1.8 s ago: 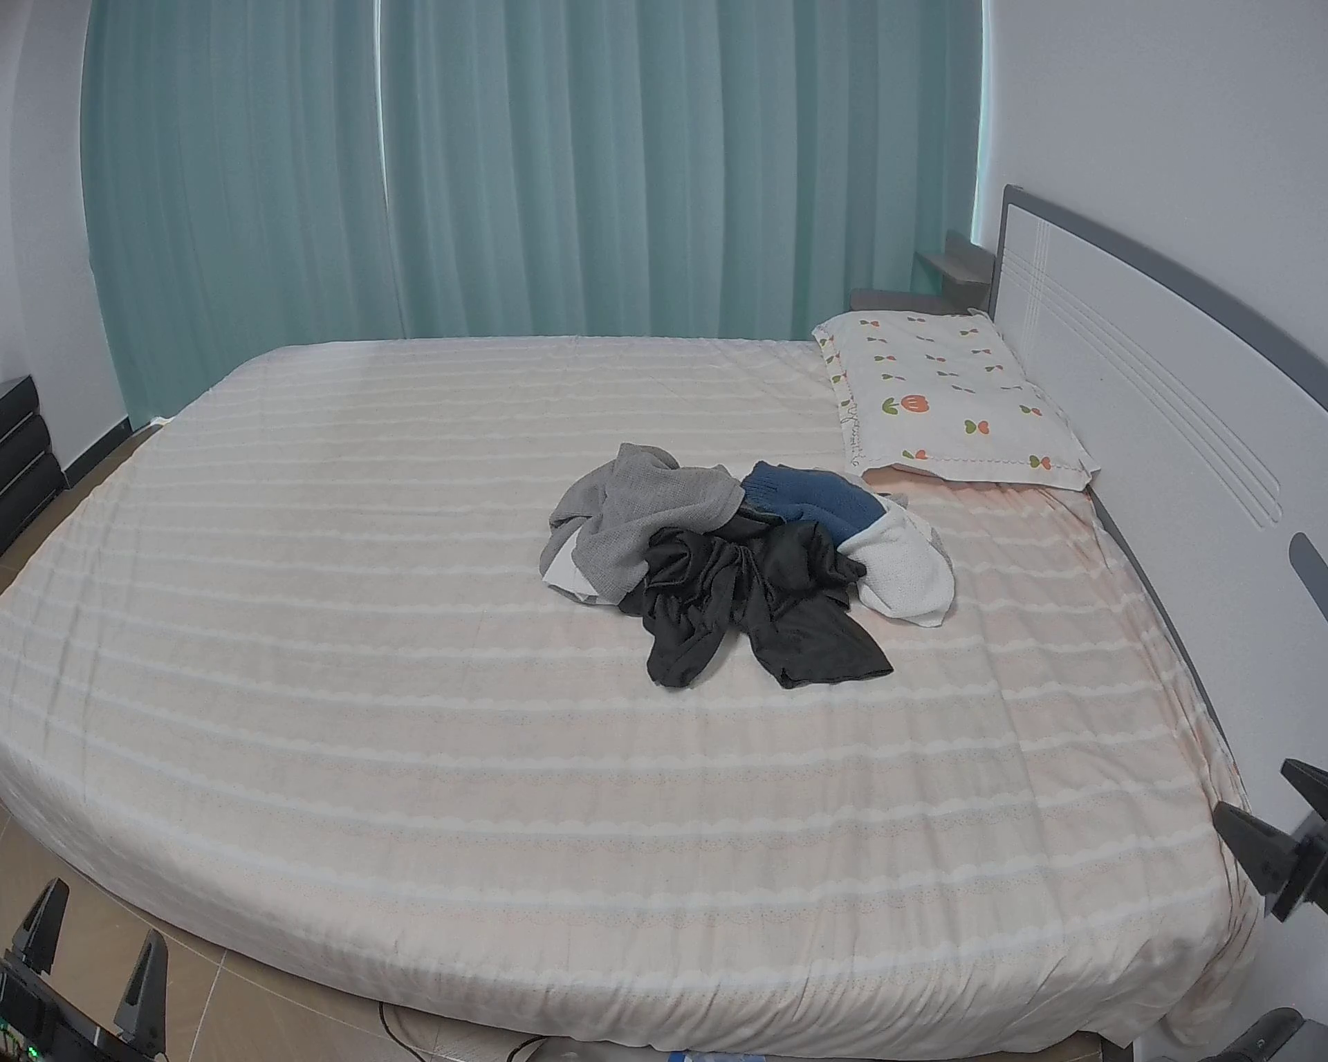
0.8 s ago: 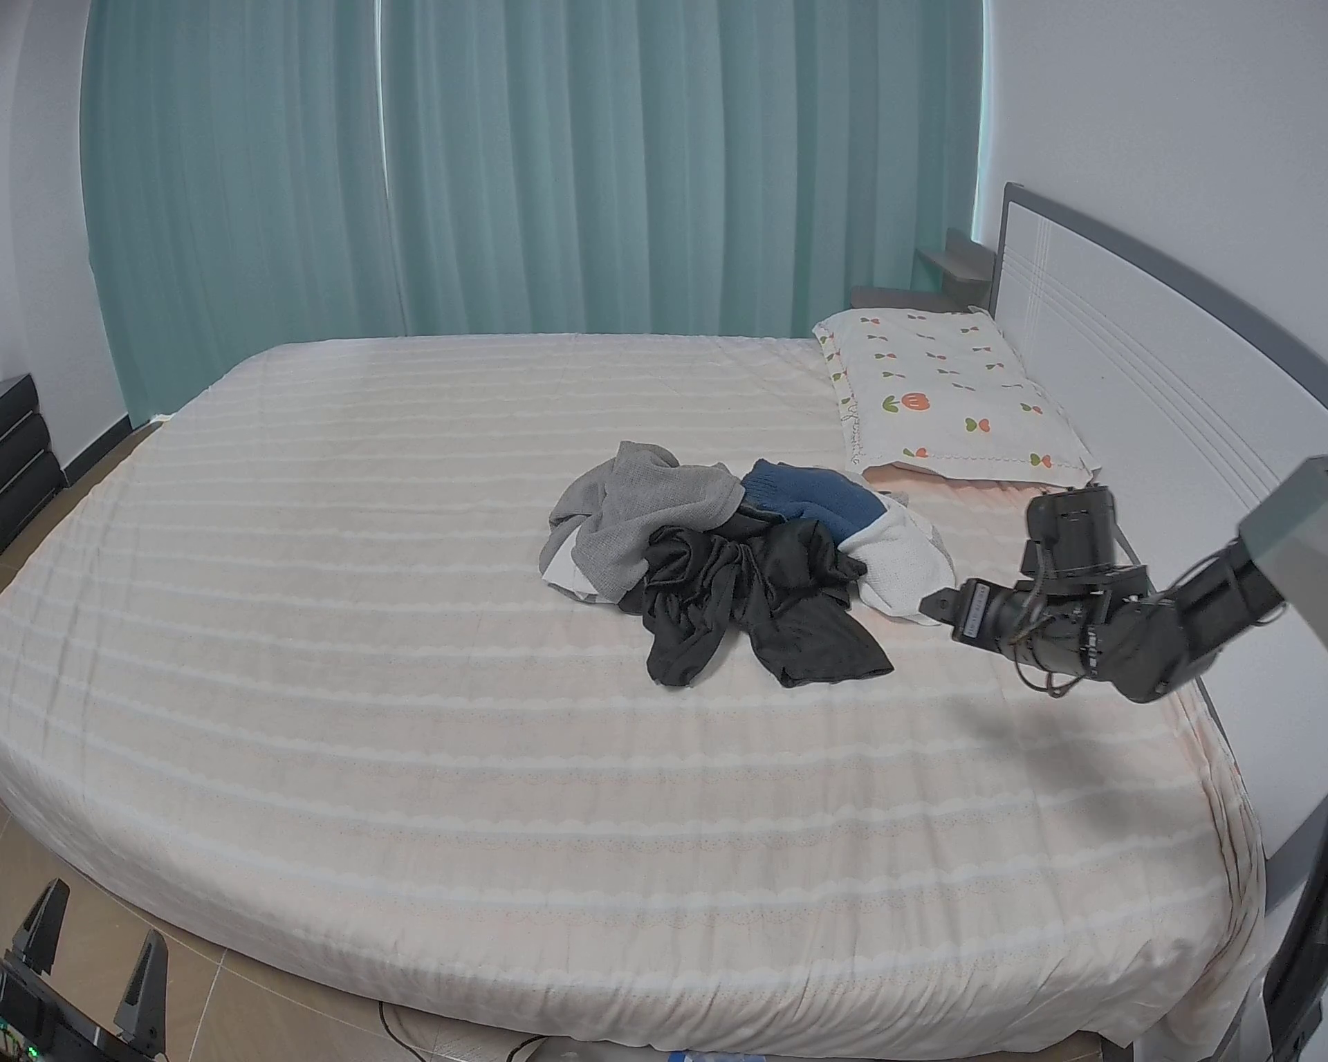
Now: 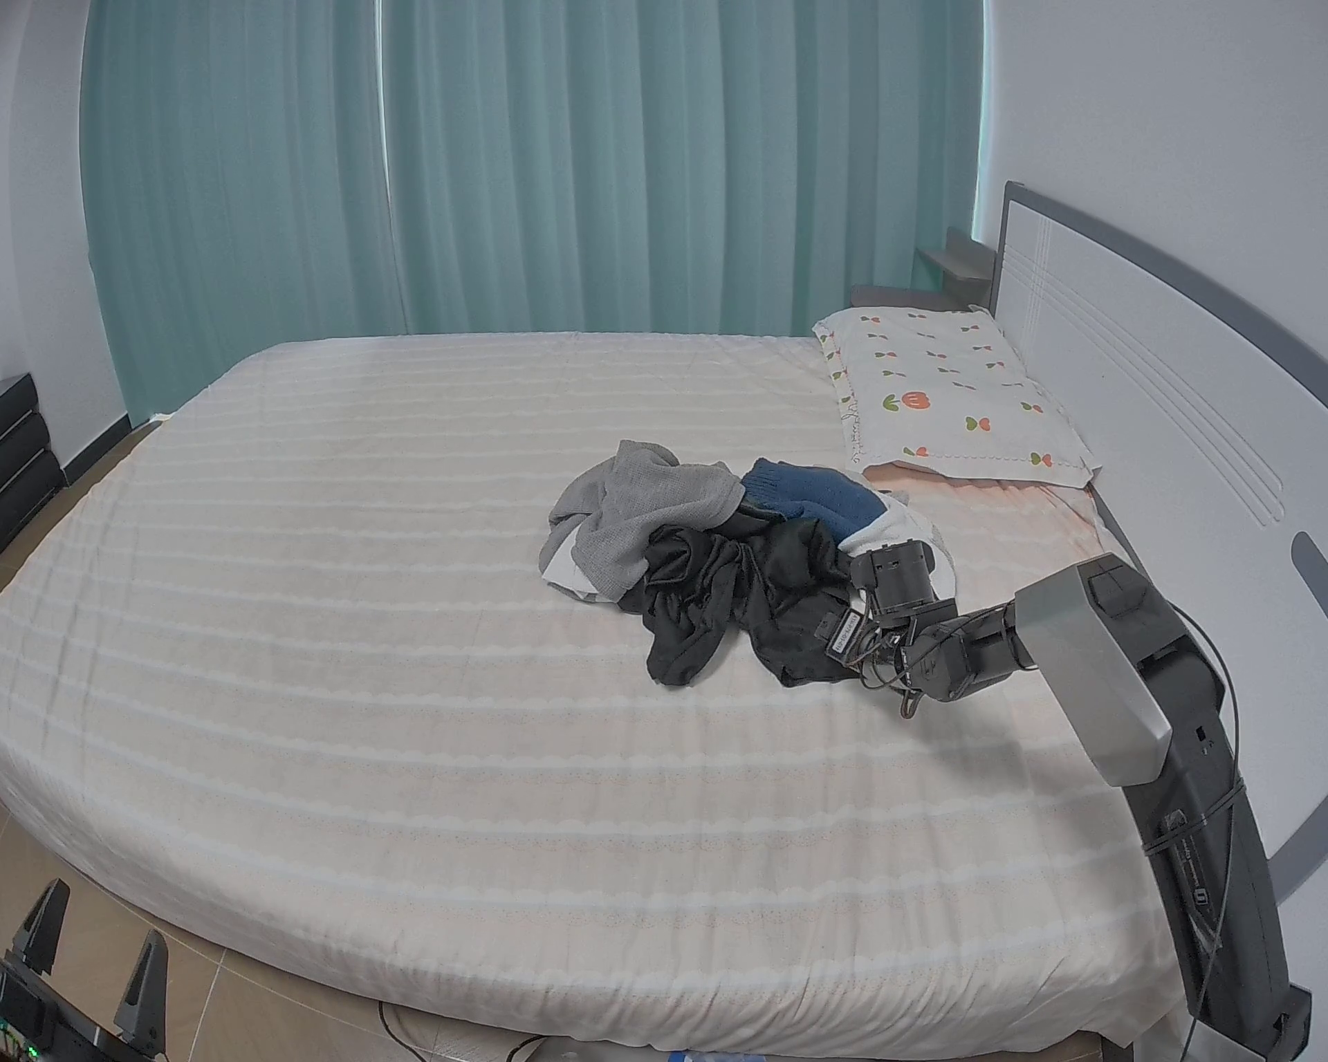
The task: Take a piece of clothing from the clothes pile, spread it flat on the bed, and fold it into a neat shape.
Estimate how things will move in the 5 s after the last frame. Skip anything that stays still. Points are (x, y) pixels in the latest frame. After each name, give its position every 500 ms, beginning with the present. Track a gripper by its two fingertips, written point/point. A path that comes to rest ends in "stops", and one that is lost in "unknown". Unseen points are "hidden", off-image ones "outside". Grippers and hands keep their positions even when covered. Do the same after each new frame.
black T-shirt: (753, 595) (753, 595) (755, 597) (762, 604) (779, 619) (806, 635) (825, 638) (834, 637) (864, 642) (864, 650) (855, 659)
robot's left gripper: (67, 885)/(158, 935) (67, 885)/(158, 935) (67, 885)/(158, 935) (67, 885)/(158, 936) (66, 884)/(159, 936) (14, 832)/(86, 878) (80, 727)/(159, 748) (288, 691)/(390, 707) (491, 729)/(595, 740) (567, 715)/(662, 723) (595, 694)/(684, 703)
robot's right gripper: (828, 623)/(896, 663) (836, 645)/(871, 668) (864, 658)/(868, 660) (873, 695)/(878, 698) (899, 629)/(902, 634) (946, 556)/(947, 561) (964, 535)/(965, 541) (973, 521)/(974, 527) (1001, 487)/(1002, 492) (1000, 492)/(1000, 498) (982, 511)/(983, 517)

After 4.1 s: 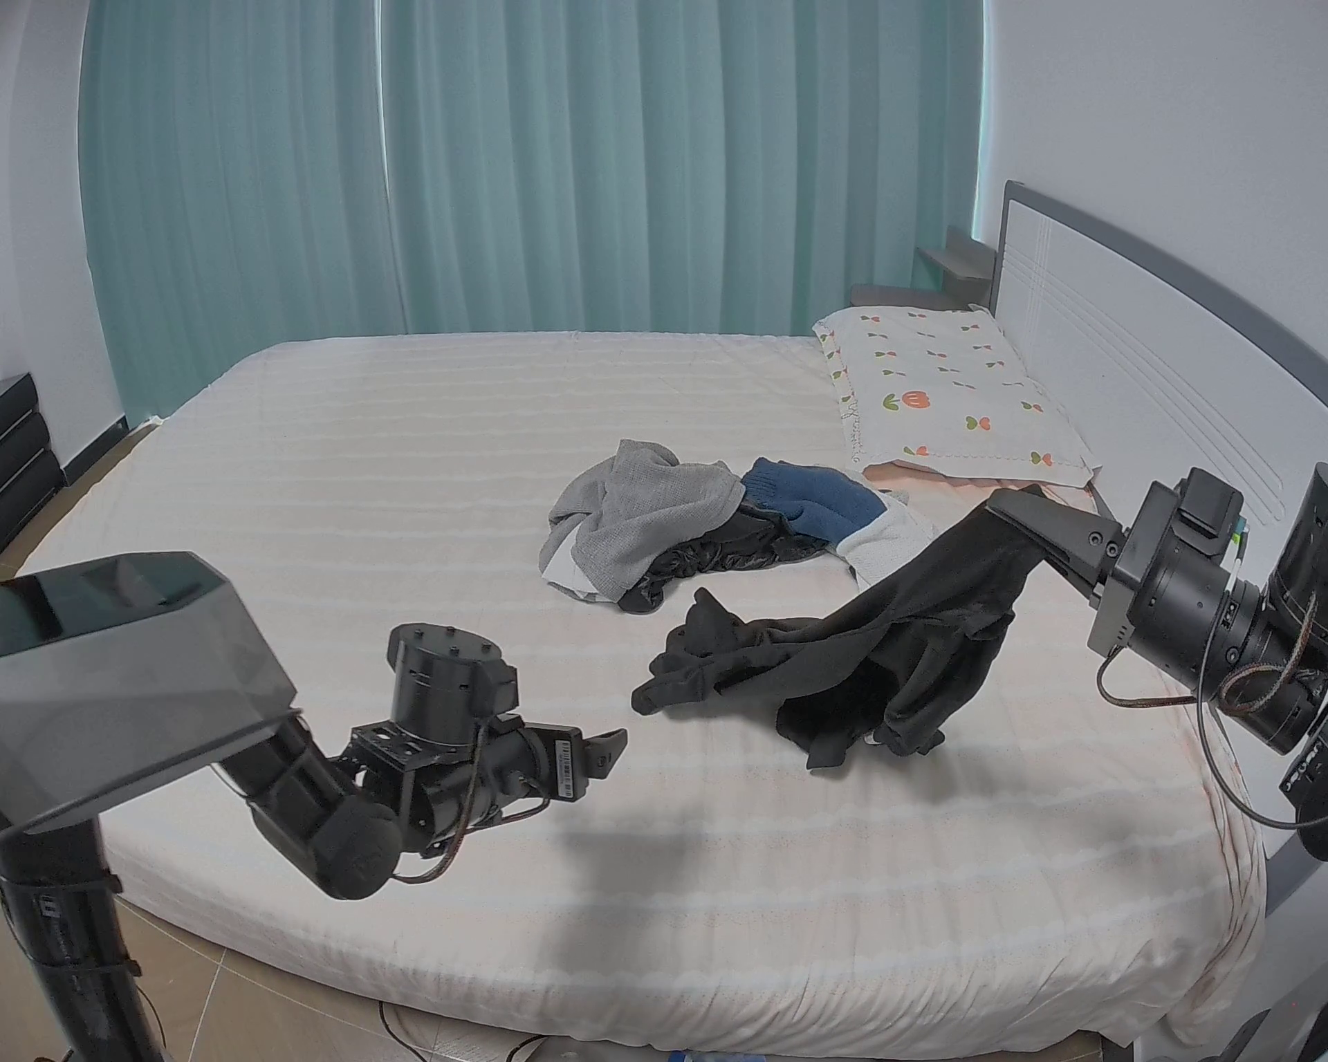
black T-shirt: (871, 643) (863, 652) (854, 661) (842, 670) (817, 671) (791, 646) (771, 672) (750, 720) (743, 715) (753, 709) (780, 703)
robot's left gripper: (514, 726)/(617, 736) (576, 707)/(669, 714) (596, 691)/(685, 699) (633, 696)/(638, 696) (586, 646)/(592, 644) (511, 526)/(516, 522) (498, 655)/(503, 651) (502, 722)/(506, 718) (499, 720)/(503, 716) (488, 689)/(492, 684) (471, 666)/(474, 661)
robot's right gripper: (1004, 484)/(1004, 490) (995, 498)/(996, 503) (981, 513)/(982, 518) (975, 516)/(976, 522) (959, 524)/(961, 530) (962, 306)/(964, 313) (905, 502)/(908, 506) (880, 562)/(883, 565) (877, 568)/(880, 571) (883, 560)/(888, 563) (896, 531)/(900, 534)

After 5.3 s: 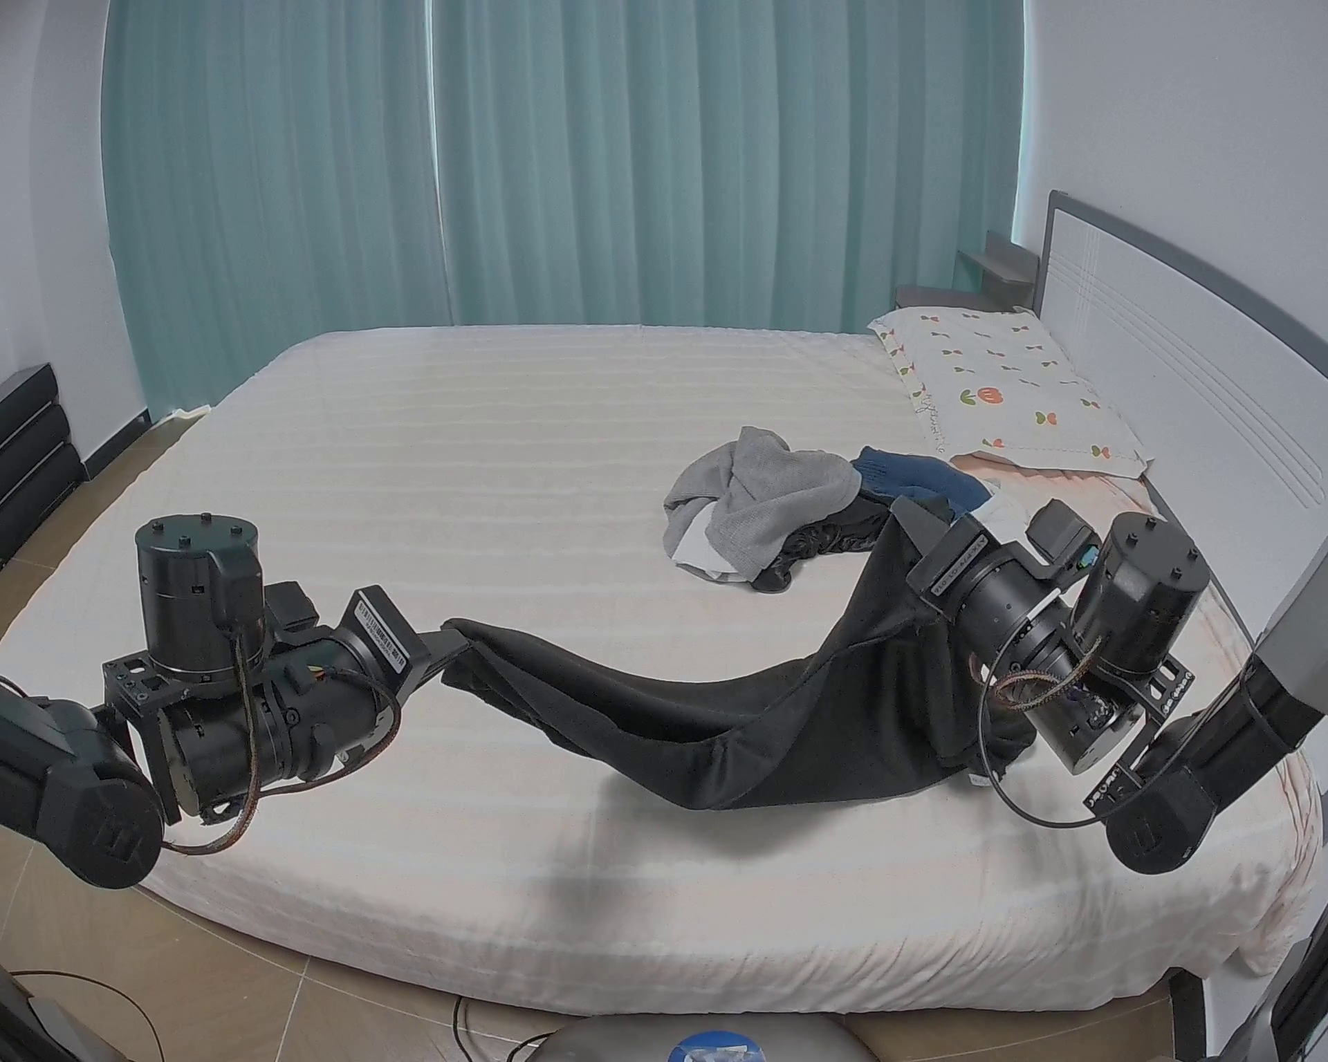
black T-shirt: (799, 699) (799, 700) (799, 703) (800, 709) (803, 722) (804, 719) (793, 666) (771, 595) (754, 592) (740, 676) (742, 747)
robot's left gripper: (455, 649)/(458, 643) (439, 622)/(442, 616) (438, 621)/(442, 615) (439, 623)/(443, 618) (445, 631)/(449, 625) (461, 648)/(464, 643) (432, 607)/(435, 601) (375, 419)/(378, 411) (441, 415)/(445, 409) (487, 466)/(490, 462) (527, 539)/(530, 535)
robot's right gripper: (908, 493)/(912, 497) (912, 475)/(915, 479) (912, 466)/(916, 471) (911, 473)/(915, 477) (910, 485)/(913, 489) (916, 492)/(920, 496) (999, 398)/(1002, 403) (1109, 80)/(1112, 88) (989, 190)/(994, 196) (940, 286)/(944, 290) (914, 419)/(918, 422)

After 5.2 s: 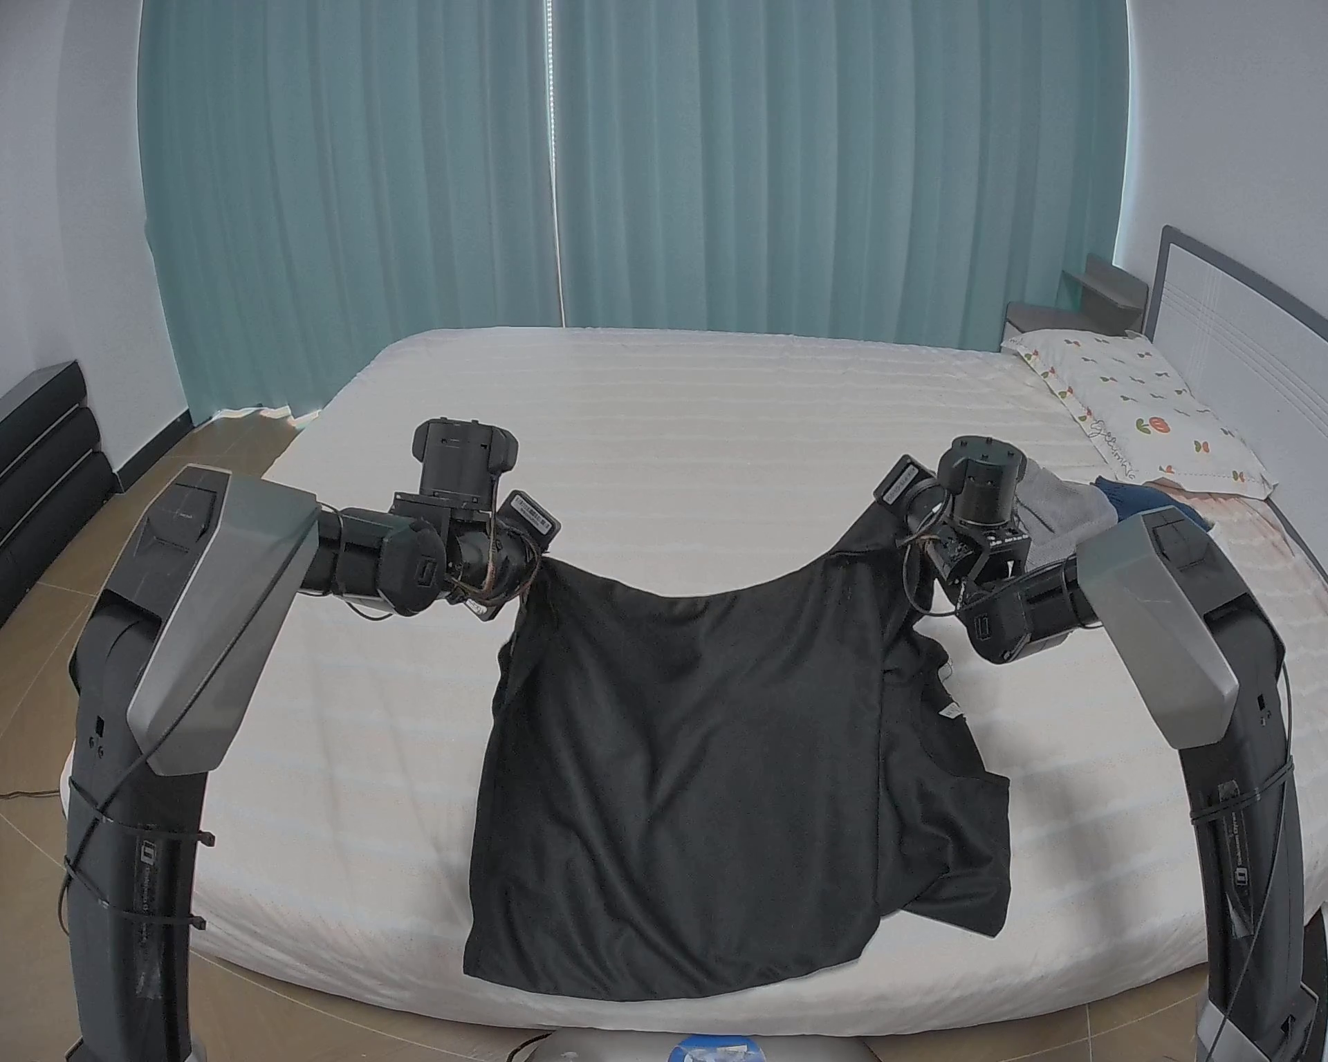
black T-shirt: (741, 765) (737, 794) (737, 794) (737, 794) (737, 794) (737, 794) (737, 794) (735, 793) (718, 784) (691, 772) (676, 769)
robot's left gripper: (532, 563)/(542, 551) (501, 663)/(556, 592) (489, 704)/(546, 629) (471, 719)/(518, 643) (456, 763)/(508, 694) (459, 800)/(535, 757) (462, 818)/(545, 788) (502, 807)/(507, 805) (443, 771)/(448, 769) (368, 727)/(373, 725) (330, 719)/(334, 717)
robot's right gripper: (907, 461)/(918, 469) (885, 559)/(948, 596) (913, 615)/(970, 661) (929, 637)/(974, 696) (946, 670)/(992, 724) (948, 678)/(993, 732) stops

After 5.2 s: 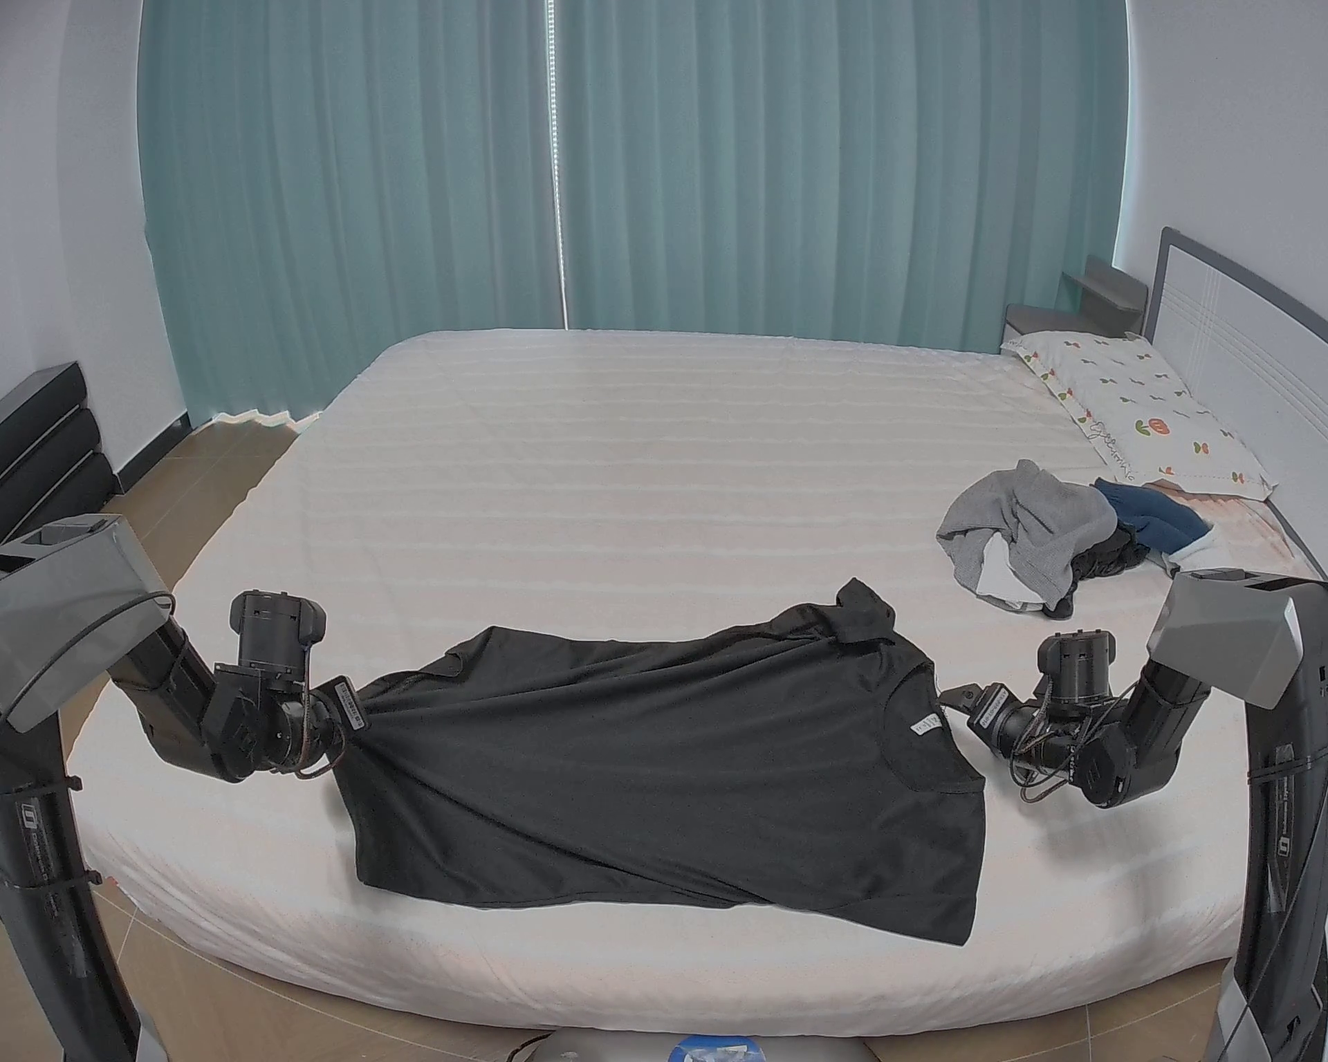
robot's left gripper: (329, 724)/(334, 722) (311, 753)/(386, 717) (371, 704)/(429, 644) (443, 670)/(507, 613) (457, 676)/(510, 626) (429, 597)/(432, 593) (416, 609)/(423, 600) (392, 650)/(451, 602) (431, 634)/(442, 625) (393, 555)/(396, 553) (374, 579)/(419, 537)

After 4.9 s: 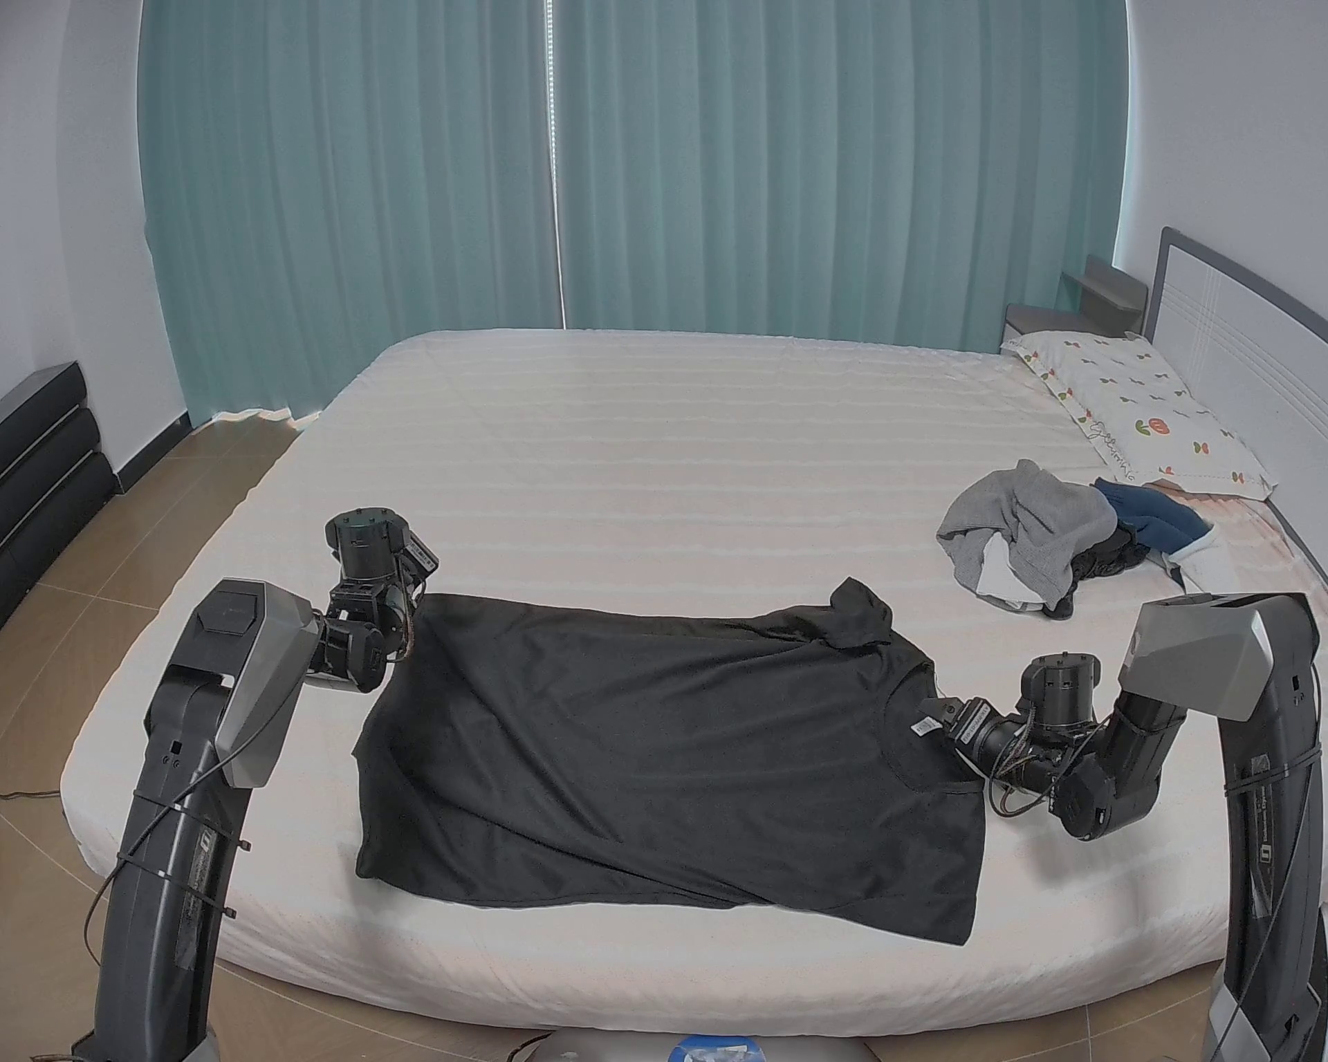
black T-shirt: (664, 757) (664, 757) (665, 744) (668, 720) (670, 694) (670, 693) (667, 692) (659, 690) (650, 688) (643, 685) (638, 681)
robot's left gripper: (384, 568)/(410, 544) (364, 629)/(416, 577) (357, 701)/(410, 638) (349, 808)/(399, 744) (369, 824)/(432, 775) (386, 801)/(436, 752) (356, 793)/(359, 790) (338, 802)/(341, 799) (340, 800)/(343, 797) (345, 777)/(348, 774) (352, 791)/(354, 788)
robot's right gripper: (925, 700)/(973, 746) (925, 700)/(973, 746) (935, 687)/(983, 734) (936, 686)/(989, 736) (925, 709)/(974, 762) (919, 717)/(967, 770) (921, 713)/(969, 766) (912, 723)/(962, 774) (926, 712)/(936, 723) (917, 643)/(920, 646) (903, 631)/(946, 680)

